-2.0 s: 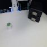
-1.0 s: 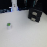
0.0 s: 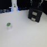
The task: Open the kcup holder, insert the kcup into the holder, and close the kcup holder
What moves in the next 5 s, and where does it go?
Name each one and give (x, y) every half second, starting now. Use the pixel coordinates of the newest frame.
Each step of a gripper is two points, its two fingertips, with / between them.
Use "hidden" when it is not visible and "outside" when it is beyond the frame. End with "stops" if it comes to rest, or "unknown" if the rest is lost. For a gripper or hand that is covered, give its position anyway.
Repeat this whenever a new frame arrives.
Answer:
black k-cup holder drawer with silver handle: (36, 11) (36, 11) (36, 11) (36, 11) (36, 11) (36, 11) (35, 12) (35, 13) (35, 15) (34, 16) (34, 17)
robot gripper with teal finger pads: (32, 5)/(38, 7) (32, 9)/(38, 11) (33, 13)/(38, 15) (32, 14)/(37, 16) (32, 14)/(38, 16) (33, 14)/(37, 15) (32, 15)/(37, 16) (32, 17)/(36, 18) (31, 19)/(36, 20) (30, 20)/(35, 22) (29, 22)/(35, 24)

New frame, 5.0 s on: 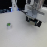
robot gripper with teal finger pads: (29, 22)/(35, 24) (28, 22)/(35, 25) (26, 21)/(33, 26) (23, 20)/(28, 26) (20, 18)/(23, 26) (17, 18)/(18, 26) (13, 19)/(13, 27) (11, 20)/(11, 28) (9, 22)/(8, 29) (9, 23)/(8, 30) (9, 24)/(8, 29)

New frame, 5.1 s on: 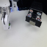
white k-cup with green lid: (9, 26) (11, 22) (15, 16) (19, 11) (23, 9) (27, 8) (30, 8) (30, 9) (30, 10) (31, 12) (31, 12)
robot gripper with teal finger pads: (9, 24)/(9, 28) (11, 20)/(10, 24) (14, 14)/(14, 17) (19, 9)/(20, 12) (22, 7)/(25, 9) (25, 6)/(29, 8) (28, 6)/(31, 8) (28, 7)/(32, 9) (28, 8)/(32, 9) (28, 7)/(33, 10) (30, 8)/(35, 10)

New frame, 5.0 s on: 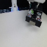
white k-cup with green lid: (31, 12) (31, 12) (32, 12) (32, 12) (33, 12) (35, 12) (37, 12) (37, 12) (37, 13) (36, 13) (35, 14)
robot gripper with teal finger pads: (30, 8)/(35, 10) (31, 10)/(32, 10) (32, 10)/(33, 10) (32, 9)/(33, 10) (34, 9)/(34, 9) (36, 9)/(36, 9) (37, 9)/(38, 9) (38, 9)/(39, 9) (38, 9)/(38, 9) (37, 10)/(37, 11) (36, 11)/(37, 12)

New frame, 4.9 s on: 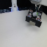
white k-cup with green lid: (35, 14) (35, 14) (35, 14) (35, 14) (35, 14) (35, 14) (35, 14) (35, 14) (34, 15) stops
robot gripper with teal finger pads: (36, 11)/(37, 12) (36, 11)/(37, 12) (36, 11)/(38, 12) (34, 10)/(39, 12) (33, 9)/(39, 12) (31, 9)/(37, 11) (30, 9)/(36, 11) (29, 8)/(36, 11) (29, 7)/(35, 10) stops

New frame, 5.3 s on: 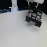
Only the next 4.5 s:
black k-cup holder drawer with silver handle: (34, 18) (34, 18) (34, 18) (34, 18) (34, 18) (34, 18) (34, 18) (34, 17) (34, 16) (35, 14)
robot gripper with teal finger pads: (29, 8)/(35, 10) (29, 9)/(35, 11) (29, 10)/(35, 13) (28, 12)/(35, 15) (27, 14)/(35, 17) (27, 18)/(35, 22) (28, 22)/(36, 25) (29, 23)/(36, 25) (30, 22)/(37, 23) (32, 21)/(39, 21)

